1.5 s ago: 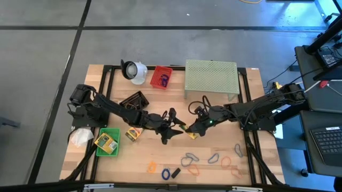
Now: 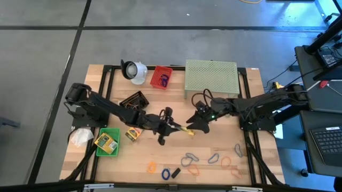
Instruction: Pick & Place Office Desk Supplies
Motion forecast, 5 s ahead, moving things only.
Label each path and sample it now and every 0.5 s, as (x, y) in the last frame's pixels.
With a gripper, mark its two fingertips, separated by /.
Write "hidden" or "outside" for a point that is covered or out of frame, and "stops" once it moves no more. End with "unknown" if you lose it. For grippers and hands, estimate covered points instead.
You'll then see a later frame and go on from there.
small yellow crayon box: (186, 130) (155, 134) (124, 137) hidden (115, 140) stops
green hair tie: (227, 115) (227, 115) (227, 115) (227, 115) (227, 115) hidden hidden hidden hidden hidden (177, 125)
robot's left gripper: (181, 126)/(181, 129) (143, 131)/(143, 133) (109, 135)/(110, 137) (106, 138)/(108, 140) (103, 128)/(107, 133) (109, 121)/(113, 126) (129, 114)/(133, 119) (135, 114)/(138, 120) (135, 112)/(139, 118) (137, 110)/(140, 116) (160, 117)/(161, 126)
robot's right gripper: (187, 128)/(186, 123) (187, 124)/(187, 118) (186, 123)/(187, 116) (186, 122)/(187, 115) (186, 123)/(187, 116) (212, 124)/(218, 119) (222, 119)/(229, 116) (219, 119)/(225, 115) (221, 118)/(221, 118) (209, 121)/(209, 121) (185, 128)/(185, 127)

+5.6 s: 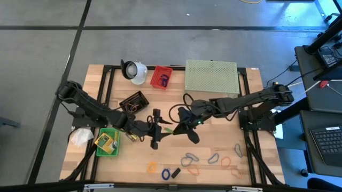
green hair tie: (169, 130) (169, 130) (168, 113) (164, 86) hidden hidden hidden hidden hidden (161, 82) (161, 82)
grey-blue rubber band: (213, 158) (213, 158) (213, 158) (213, 158) (213, 158) (213, 158) (213, 158) hidden hidden hidden (190, 147)
robot's left gripper: (172, 124)/(172, 133) (172, 129)/(172, 130) (167, 117)/(167, 118) (160, 80)/(161, 81) (160, 76)/(161, 77) (161, 73)/(164, 77) (165, 75)/(168, 80) (167, 82)/(169, 87) (168, 87)/(170, 93) (168, 92)/(170, 97) (170, 104)/(171, 109)
robot's right gripper: (173, 134)/(173, 134) (174, 134)/(174, 133) (186, 126)/(187, 120) (203, 135)/(206, 130) (212, 149)/(213, 143) (215, 157)/(216, 150) (215, 158)/(214, 150) (217, 156)/(216, 151) (217, 159)/(217, 158) (207, 159)/(207, 159) (193, 151)/(193, 151)

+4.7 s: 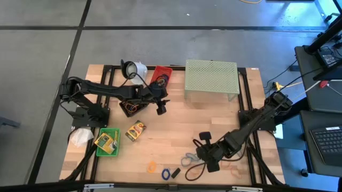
grey-blue rubber band: hidden (190, 147) hidden hidden (177, 112) (176, 111) (174, 110) hidden hidden hidden hidden
robot's left gripper: (168, 95)/(170, 100) (170, 114)/(172, 118) (172, 117)/(173, 122) (173, 112)/(174, 116) (176, 109)/(176, 115) (176, 105)/(177, 112) (175, 110)/(175, 110) (144, 96)/(144, 96) (134, 103)/(134, 103) (136, 100)/(138, 102) (137, 97)/(139, 101)
robot's right gripper: (200, 154)/(200, 154) (189, 145)/(189, 144) (187, 126)/(187, 126) (186, 112)/(186, 112) (181, 109)/(181, 108) (176, 108)/(176, 108) (177, 111)/(177, 109) (191, 111)/(191, 103) (208, 120)/(210, 115) (222, 140)/(228, 134) (229, 148)/(236, 145)

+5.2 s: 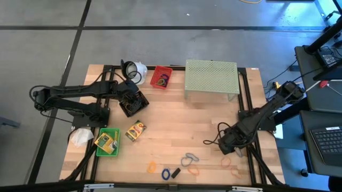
grey-blue rubber band: (238, 150) (238, 150) (238, 150) (229, 146) (198, 131) (183, 123) (177, 122) (172, 121) (159, 108) hidden hidden
robot's left gripper: (137, 97)/(140, 100) (137, 97)/(140, 100) (138, 97)/(140, 100) (143, 98)/(145, 102) (156, 108)/(155, 115) (168, 118)/(166, 127) (173, 122)/(171, 131) (173, 124)/(173, 125) (164, 112)/(165, 112) (139, 104)/(139, 104) (137, 104)/(137, 105)
robot's right gripper: (233, 152)/(240, 149) (233, 151)/(239, 149) (233, 150)/(234, 149) (224, 149)/(224, 149) (195, 134)/(195, 134) (178, 124)/(178, 124) (171, 126)/(171, 126) (171, 125)/(171, 124) (176, 127)/(174, 118) (182, 133)/(183, 125) (190, 154)/(190, 147)

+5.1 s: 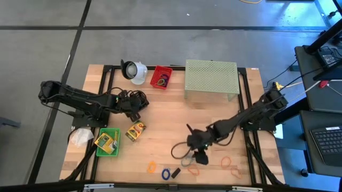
grey-blue rubber band: (192, 157) (192, 157) (192, 157) (192, 157) (186, 149) (180, 140) (171, 131) (160, 121) (158, 118) stops
robot's left gripper: (137, 104)/(137, 105) (136, 104)/(137, 107) (140, 99)/(142, 104) (141, 100)/(143, 105) (141, 100)/(143, 105) (142, 100)/(144, 105) (156, 113)/(155, 118) (159, 118)/(158, 126) (159, 114)/(160, 120) (159, 117)/(159, 117) (155, 114)/(155, 114)
robot's right gripper: (192, 157)/(191, 150) (196, 162)/(196, 155) (197, 161)/(195, 153) (199, 163)/(196, 156) (197, 159)/(196, 157) (194, 148)/(194, 148) (175, 123)/(175, 122) (163, 119)/(163, 118) (161, 117)/(161, 116) (160, 119)/(160, 118) (164, 127)/(164, 117)

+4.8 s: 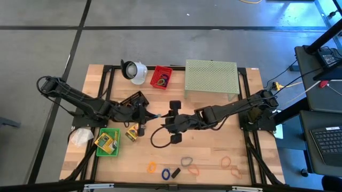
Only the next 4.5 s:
robot's left gripper: (158, 117)/(158, 117) (148, 107)/(148, 107) (139, 105)/(139, 106) (136, 104)/(137, 106) (138, 99)/(140, 104) (147, 107)/(149, 112) (152, 117)/(153, 123) (153, 120)/(154, 126) (153, 120)/(154, 126) (153, 123)/(153, 129)
robot's right gripper: (161, 124)/(161, 117) (171, 134)/(171, 123) (177, 147)/(179, 136) (182, 158)/(184, 148) (185, 158)/(186, 148) (187, 162)/(187, 151) (187, 160)/(185, 152) (185, 161)/(185, 155) (185, 159)/(185, 158) (183, 147)/(183, 147)

